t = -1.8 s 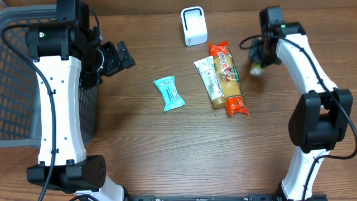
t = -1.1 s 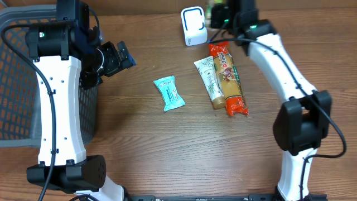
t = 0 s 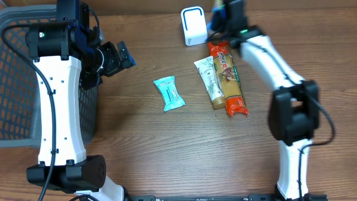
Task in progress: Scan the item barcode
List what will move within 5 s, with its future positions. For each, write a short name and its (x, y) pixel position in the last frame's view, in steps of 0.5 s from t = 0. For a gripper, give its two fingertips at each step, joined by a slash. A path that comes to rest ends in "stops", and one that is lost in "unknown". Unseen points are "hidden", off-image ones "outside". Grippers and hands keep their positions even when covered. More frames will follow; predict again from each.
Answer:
robot's right gripper: (220, 16)/(222, 16) (354, 25)/(355, 26) outside outside outside (333, 12)/(346, 27) (224, 61)/(239, 61) (195, 76)/(210, 73) (171, 86)/(187, 85) (168, 94)/(180, 93) (174, 92)/(174, 92)

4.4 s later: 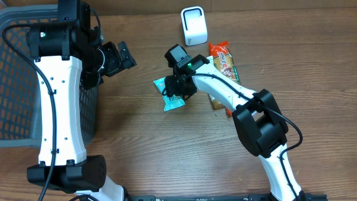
teal wipes packet: (169, 93) (172, 93) (187, 66) (204, 37) (206, 26) (202, 21) (197, 17) (238, 22) (310, 33) hidden hidden
robot's right gripper: (168, 94)/(180, 93) (173, 93)/(173, 93) (192, 68)/(192, 68) (213, 35)/(213, 35) (212, 26)/(212, 26) (211, 14)/(211, 14) (207, 10)/(207, 10) (200, 24)/(200, 24) outside outside outside

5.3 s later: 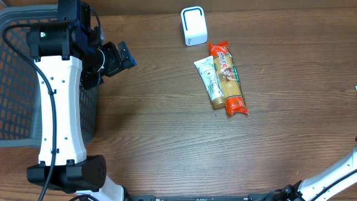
white tube with gold cap: (210, 82) (210, 82) (210, 82) (210, 82) (208, 79) (202, 60) (190, 26) (240, 34) (304, 52) (355, 68) (353, 75)
robot's right gripper: outside (252, 50)/(267, 53) (204, 77)/(222, 73) (206, 90)/(217, 87) (210, 80)/(211, 80) (203, 51)/(204, 51) (191, 17)/(191, 17) (198, 17)/(198, 17) (329, 21)/(330, 21) outside outside

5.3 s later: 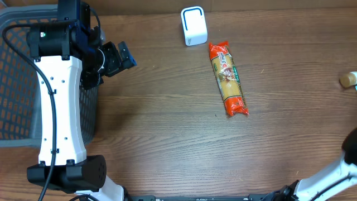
orange spaghetti pack: (228, 79) (228, 79) (228, 79) (229, 80) (230, 82) (218, 61) (207, 41) (192, 8) (225, 9) (315, 52) (349, 84)
robot's right gripper: outside (252, 43)/(270, 45) (217, 75)/(234, 71) (225, 74)/(228, 73) (228, 74)/(229, 74) (217, 59)/(217, 60) (208, 33)/(209, 34) outside/(209, 0) (247, 1)/(248, 2) outside outside

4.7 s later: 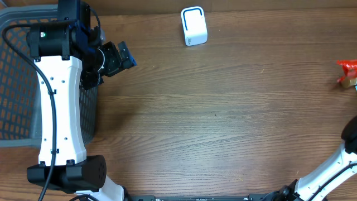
orange spaghetti pack: (351, 69) (347, 94) stops
robot's right gripper: outside outside outside (305, 117)/(326, 144) (299, 126)/(322, 152) (286, 121)/(316, 130) (260, 120)/(288, 115) (260, 116)/(287, 109) (265, 114)/(293, 111) stops

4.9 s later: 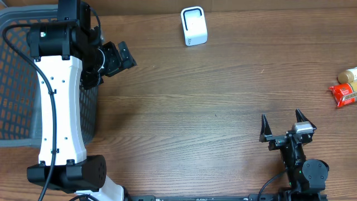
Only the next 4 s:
robot's left gripper: (104, 80)/(132, 64) (102, 79)/(130, 64) (111, 81)/(142, 84) (117, 115)/(148, 128) (115, 113)/(145, 121) (101, 120)/(130, 117) stops

